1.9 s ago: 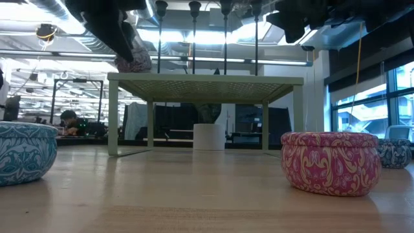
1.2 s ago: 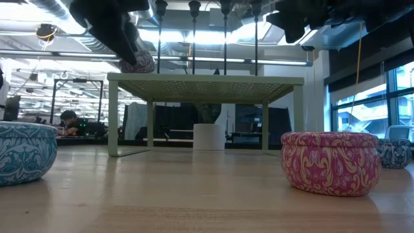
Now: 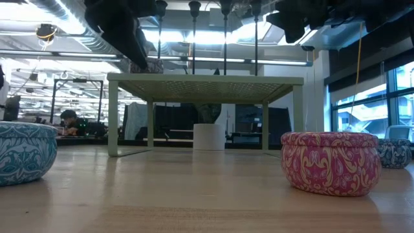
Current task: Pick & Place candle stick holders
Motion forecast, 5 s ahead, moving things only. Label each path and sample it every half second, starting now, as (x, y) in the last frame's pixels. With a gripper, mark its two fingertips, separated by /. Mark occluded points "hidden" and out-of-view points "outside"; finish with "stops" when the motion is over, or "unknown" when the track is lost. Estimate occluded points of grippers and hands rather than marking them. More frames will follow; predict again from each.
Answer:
teal patterned candle tin: (12, 153) (12, 153) (12, 153) (12, 153) (12, 153) (12, 153) (12, 153) (12, 153) (12, 153) (13, 153) (20, 150)
robot's left gripper: (150, 73)/(144, 69) (148, 72)/(141, 69) (149, 71)/(140, 67) (147, 71)/(141, 65) (147, 72)/(141, 65) (149, 69)/(142, 66) (149, 56)/(142, 54) (133, 23)/outside (95, 48)/outside (53, 126)/outside (58, 141)/outside

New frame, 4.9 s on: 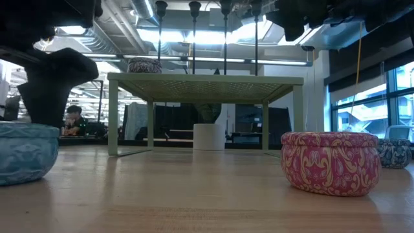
teal patterned candle tin: (14, 153) (42, 134) (138, 69) (192, 41) (184, 60) (184, 62) (184, 64) (186, 68) (186, 71) stops
robot's left gripper: (53, 143)/outside (78, 128)/(4, 128) (183, 35)/(160, 30) (191, 47)/(181, 47) (187, 60)/(178, 58) (187, 61)/(177, 57) (188, 62)/(177, 59) (188, 71)/(177, 68) stops

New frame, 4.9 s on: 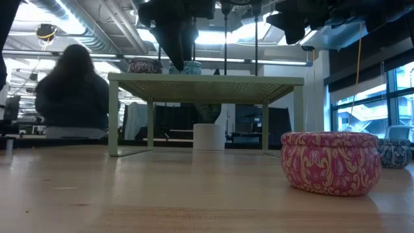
teal patterned candle tin: (185, 71) (179, 69) stops
pink patterned candle tin: (331, 163) (331, 163) (331, 163) (331, 163) (331, 163) (331, 163) (331, 163) (331, 163) (331, 163) (323, 162) (314, 162)
robot's left gripper: (187, 72)/(178, 70) (187, 72)/(179, 69) (181, 73)/(167, 71) (186, 61)/(171, 67) (200, 29)/(185, 44) outside outside (89, 3)/outside outside outside outside
robot's right gripper: (275, 9)/(266, 20) (275, 9)/(266, 19) (275, 9)/(266, 19) (275, 9)/(266, 19) (275, 9)/(266, 19) outside outside outside (319, 62)/(272, 88) (366, 100)/(295, 122) (347, 119)/(282, 128)

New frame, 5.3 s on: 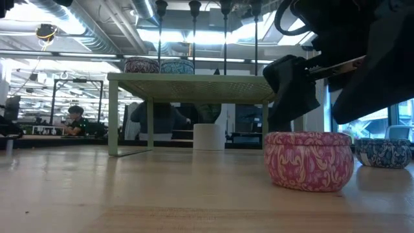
pink patterned candle tin: (309, 161) (307, 161) (305, 161) (306, 161) (307, 161) (307, 160) (307, 159) (282, 102) (238, 58) (218, 62) (216, 70)
robot's right gripper: (331, 120)/(273, 124) (335, 132)/(276, 137) (318, 127)/(266, 130) (318, 133)/(269, 137) (329, 134)/(271, 141) (327, 145)/(270, 146) (322, 145)/(274, 147) (305, 100)/(257, 114) (230, 35)/(221, 39) (209, 58)/(216, 60) (213, 65)/(217, 67)

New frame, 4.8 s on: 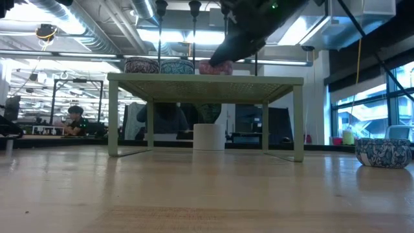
dark blue patterned candle tin: (384, 153) (384, 153) (384, 153) (384, 153) (384, 153) (384, 153) (380, 153) (372, 153) (372, 153) (373, 144) (362, 95)
robot's right gripper: (212, 65)/(216, 67) (214, 67)/(218, 68) (233, 40)/(228, 46) (381, 22)/(348, 40) outside (413, 126)/(376, 124) outside/(382, 143) outside/(380, 145) (378, 148)/(349, 144) (390, 145)/(360, 147) (400, 124)/(369, 140)

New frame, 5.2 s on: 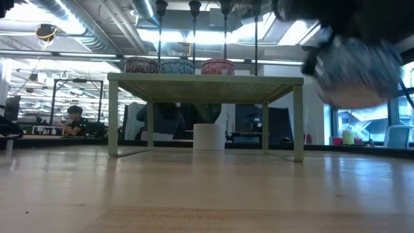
dark blue patterned candle tin: (358, 72) (278, 46) (262, 61) (264, 66) (261, 67) (262, 67) (266, 66) (267, 66) (265, 66) (262, 65) (263, 69)
robot's right gripper: (369, 56)/(336, 95) (280, 24)/(269, 39) (256, 54)/(260, 64) (260, 57)/(263, 68) (258, 61)/(262, 68) (259, 56)/(262, 67) (264, 58)/(266, 69) (266, 58)/(265, 69) (266, 59)/(264, 69) (260, 56)/(259, 67) (264, 65)/(263, 69)

